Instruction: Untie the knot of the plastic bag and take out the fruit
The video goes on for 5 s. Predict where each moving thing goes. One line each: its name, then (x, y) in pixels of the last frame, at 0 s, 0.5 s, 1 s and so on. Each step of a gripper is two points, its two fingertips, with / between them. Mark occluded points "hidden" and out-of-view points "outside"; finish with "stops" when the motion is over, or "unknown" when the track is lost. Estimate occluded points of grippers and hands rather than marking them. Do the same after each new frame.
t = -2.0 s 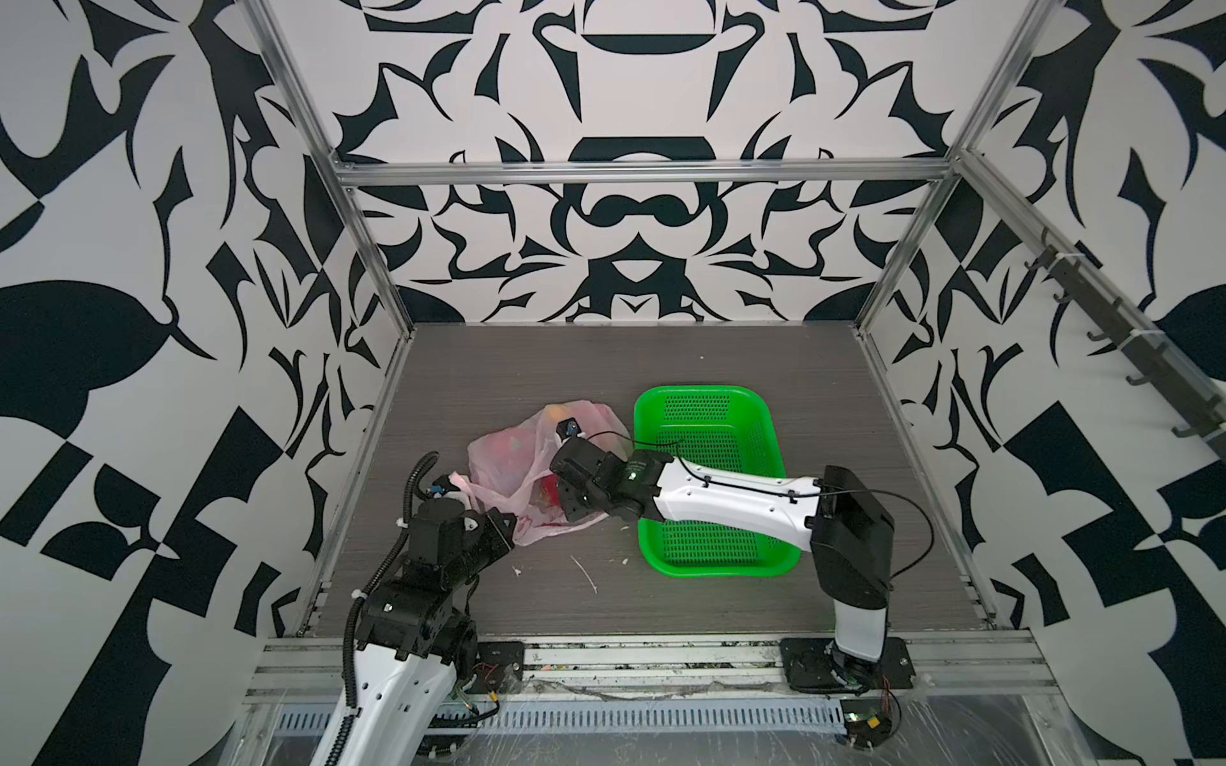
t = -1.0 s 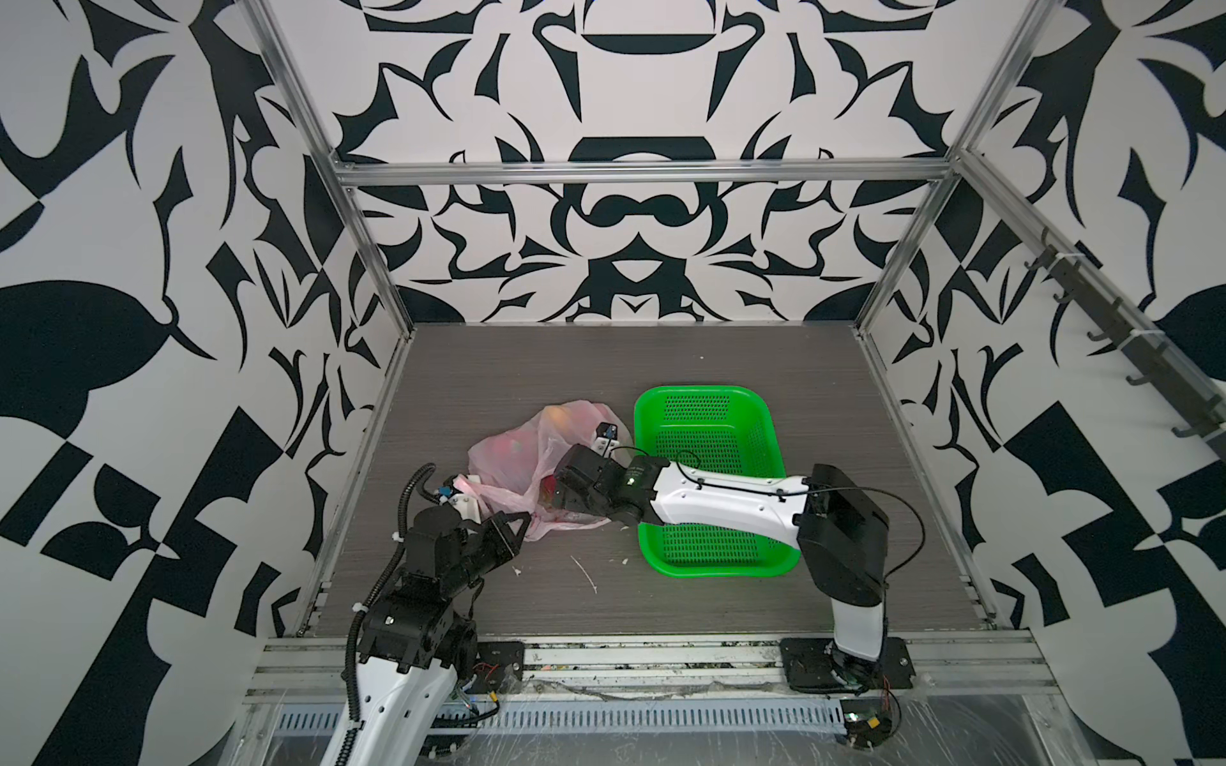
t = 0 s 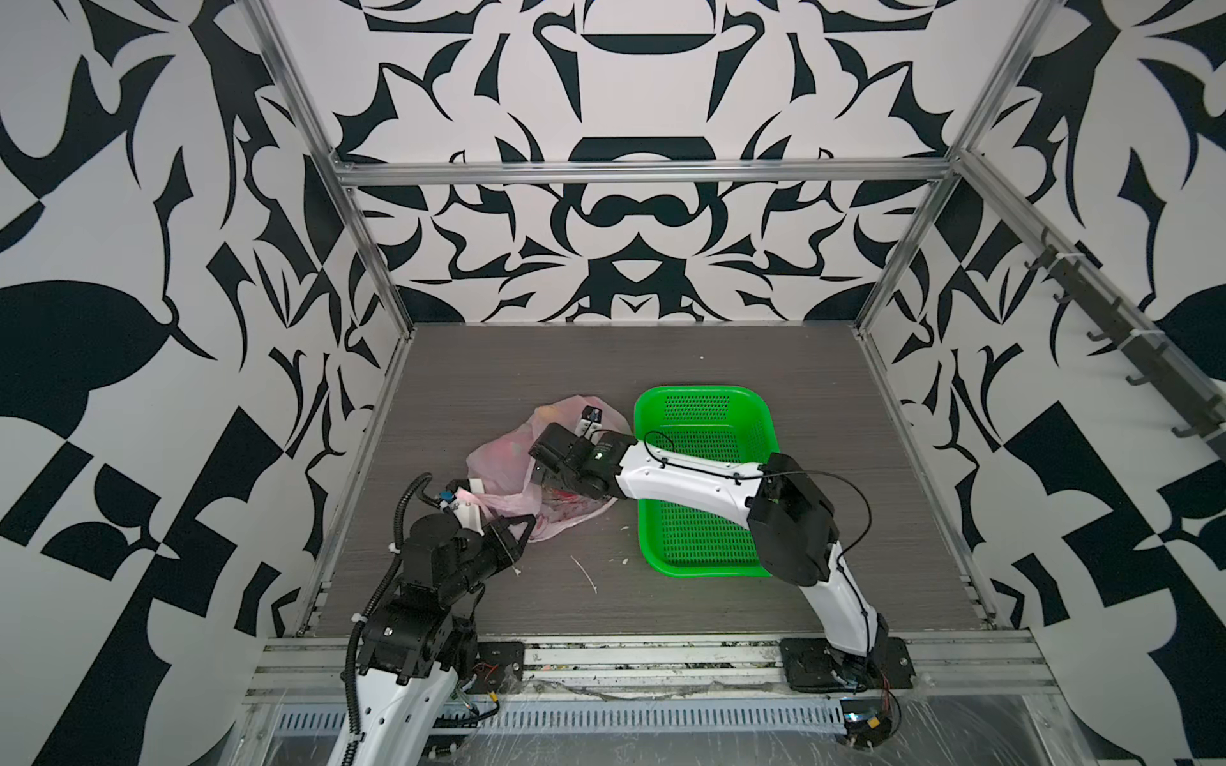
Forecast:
red dragon fruit: (563, 486) (565, 484) (565, 482) (565, 480) (565, 480) (565, 479) (565, 476) (564, 472) (563, 467) (559, 461) (553, 440)
right gripper: (533, 469)/(548, 492) (537, 466)/(552, 489) (539, 465)/(554, 488) (543, 465)/(556, 489) (546, 464)/(557, 492) (549, 464)/(559, 495) (551, 462)/(559, 494) (553, 459)/(558, 491) (555, 457)/(558, 488) (550, 451)/(553, 482) (542, 433)/(546, 462)

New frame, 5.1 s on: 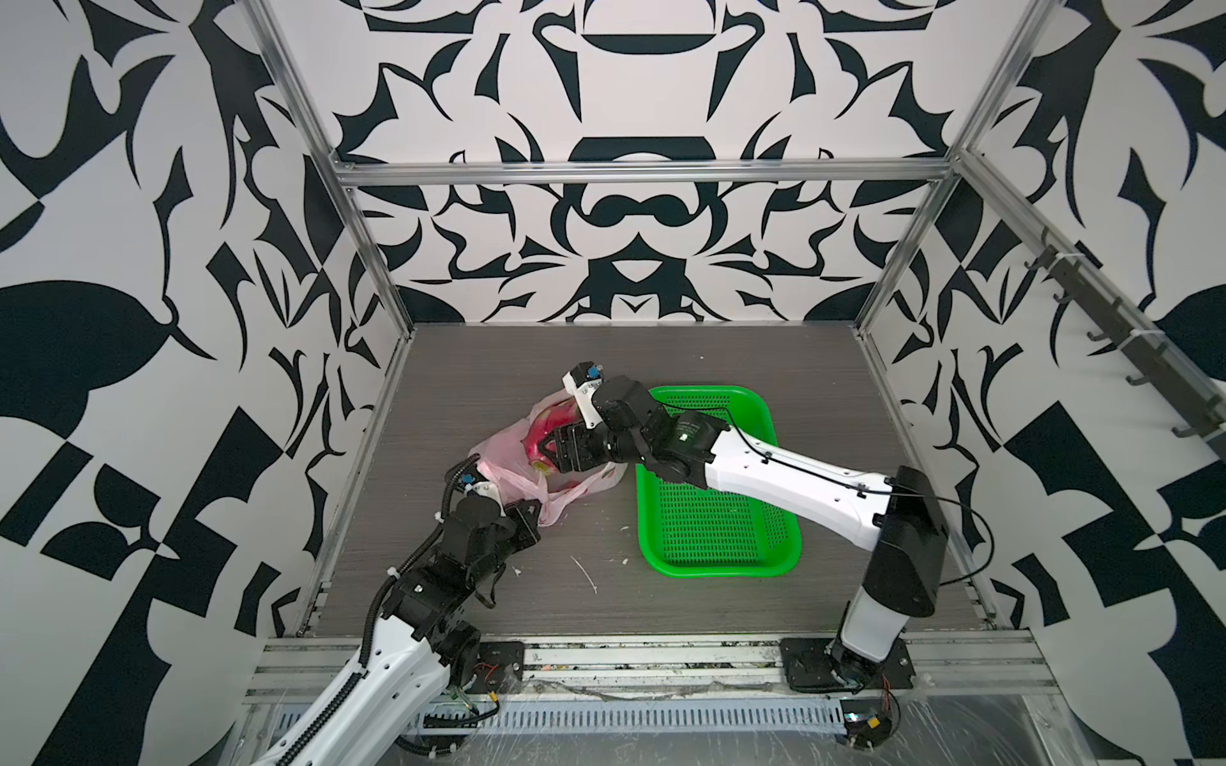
red dragon fruit: (552, 435) (544, 417) (518, 443) (508, 428) (516, 418) (539, 421) (585, 362) (648, 332) (671, 378) (684, 421) (693, 436)
left gripper: (538, 502)/(540, 507) (536, 498)/(538, 503) (536, 492)/(538, 498) (532, 486)/(534, 492) (530, 484)/(532, 490) stops
right gripper: (540, 429)/(544, 458) (529, 413)/(533, 438) (503, 437)/(507, 460) (491, 421)/(494, 443) (498, 413)/(502, 436) (520, 419)/(526, 447) (569, 361)/(575, 387) (633, 331)/(637, 354) (658, 370)/(660, 393) (674, 410)/(675, 433) (685, 424)/(682, 447)

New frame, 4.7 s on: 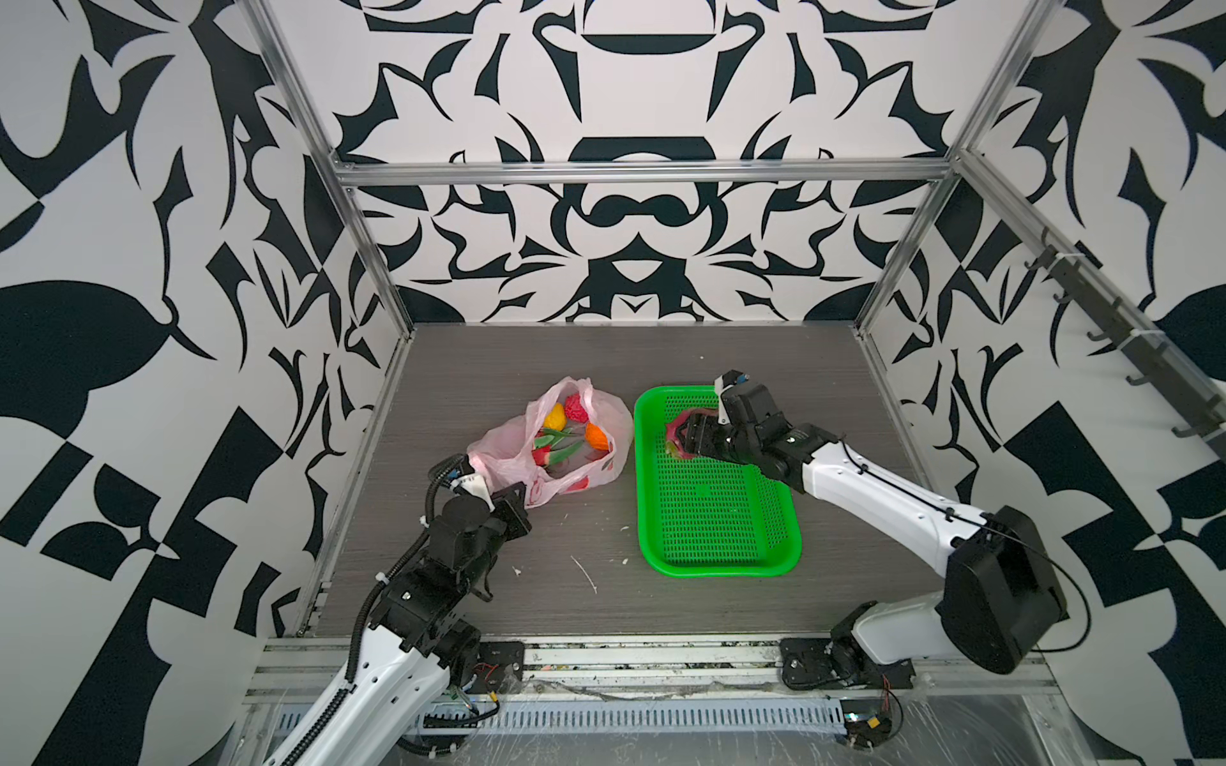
right gripper: (680, 421)/(680, 444) (688, 425)/(684, 448) (684, 429)/(680, 454) (680, 425)/(674, 452) (678, 422)/(672, 453) (669, 421)/(667, 455) (651, 424)/(657, 458) (632, 427)/(647, 462) (571, 467)/(589, 498) (534, 473)/(550, 500) (546, 471)/(567, 502)

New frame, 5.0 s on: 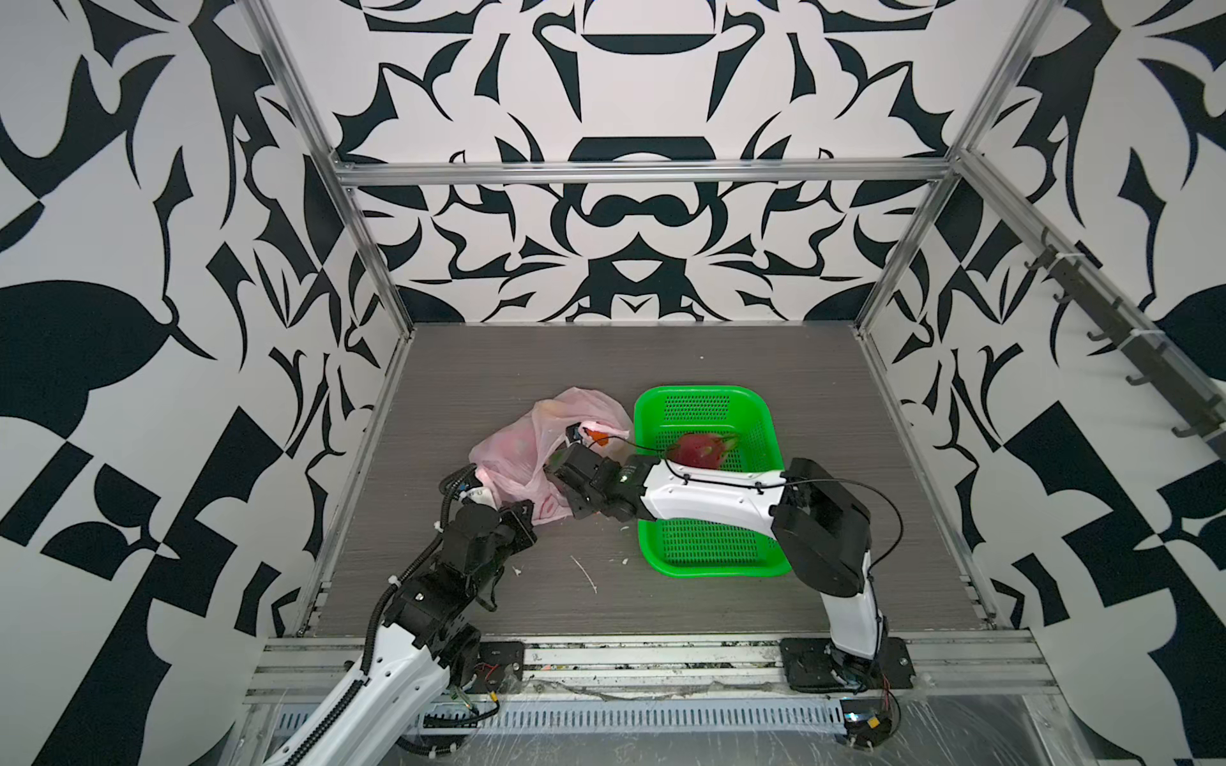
left gripper: (531, 500)/(533, 506) (534, 501)/(536, 507) (541, 498)/(543, 504) (551, 491)/(553, 497) (557, 494)/(559, 500) (563, 498)/(565, 504) (567, 503)/(568, 509) (569, 506)/(569, 511) (568, 506)/(568, 511) (559, 502)/(559, 507) (556, 504)/(557, 509)
right gripper: (546, 471)/(567, 502) (553, 462)/(571, 490) (556, 452)/(571, 479) (555, 439)/(570, 465) (557, 425)/(573, 452) (559, 417)/(577, 444) stops

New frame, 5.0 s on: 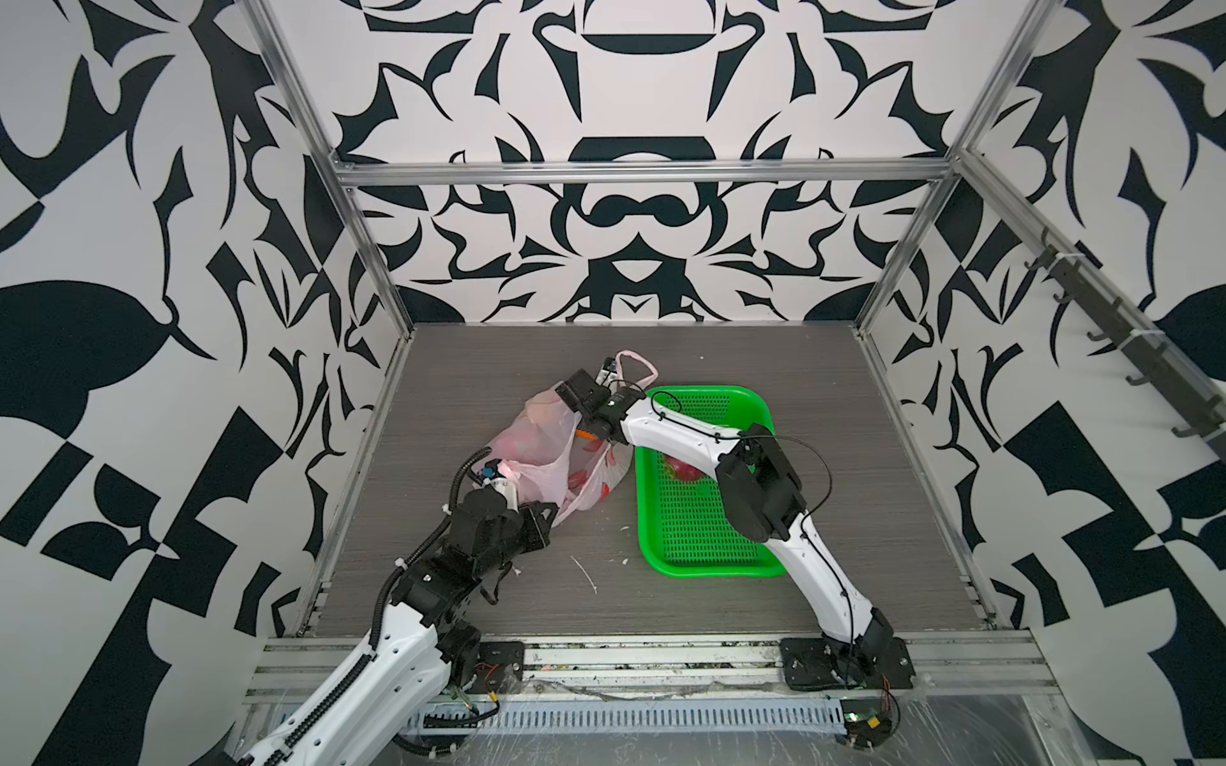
orange fruit: (590, 440) (588, 445) (586, 450) (584, 455) (584, 462) (584, 468) (583, 474) (580, 480) hidden hidden hidden
right gripper: (559, 408)/(579, 435) (561, 421)/(585, 442) (563, 434)/(591, 448) (565, 446)/(596, 455) (564, 454)/(597, 461) (564, 462)/(597, 467) (561, 468)/(596, 473) (559, 476)/(593, 481) (558, 480)/(589, 484) (553, 481)/(582, 484) (557, 441)/(585, 448)

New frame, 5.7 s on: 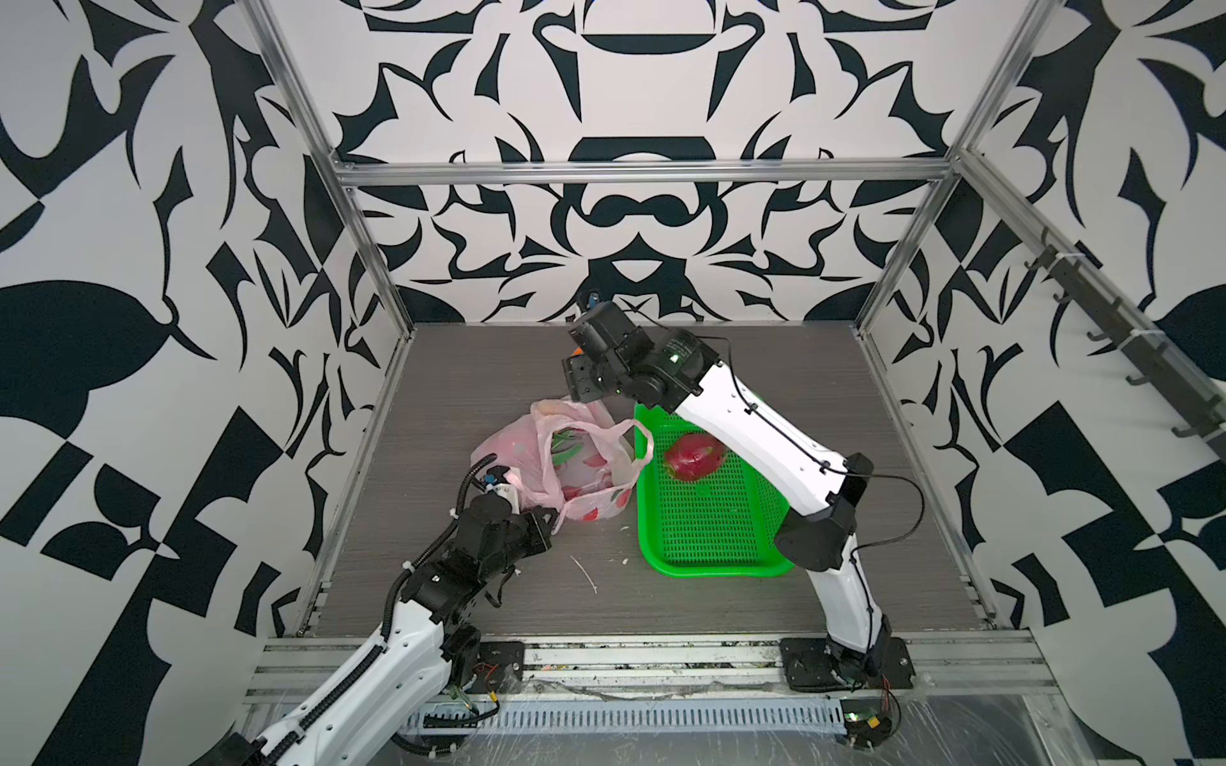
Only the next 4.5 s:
orange fruit: (580, 360) (638, 354) hidden hidden hidden hidden hidden (665, 433) stops
right gripper: (565, 372)/(592, 383) (628, 367)/(655, 375) (642, 393)/(669, 399) (647, 417)/(676, 423) (651, 427)/(680, 431) (651, 429)/(680, 433) (650, 428)/(683, 433) (649, 427)/(686, 433) (655, 404)/(688, 410) (623, 393)/(646, 416)

